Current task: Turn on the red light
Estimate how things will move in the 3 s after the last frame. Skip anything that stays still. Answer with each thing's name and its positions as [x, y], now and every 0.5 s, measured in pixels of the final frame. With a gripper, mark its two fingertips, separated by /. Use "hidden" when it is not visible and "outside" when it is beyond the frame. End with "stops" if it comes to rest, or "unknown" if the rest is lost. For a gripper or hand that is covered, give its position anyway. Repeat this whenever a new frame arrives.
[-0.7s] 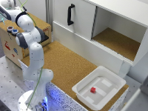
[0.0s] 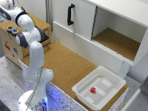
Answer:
gripper: [9, 18]/[4, 20] [7, 21]/[7, 21] [10, 22]/[10, 22] [9, 22]/[9, 22] [11, 18]/[8, 18] [22, 18]/[14, 19] [31, 20]/[22, 20]

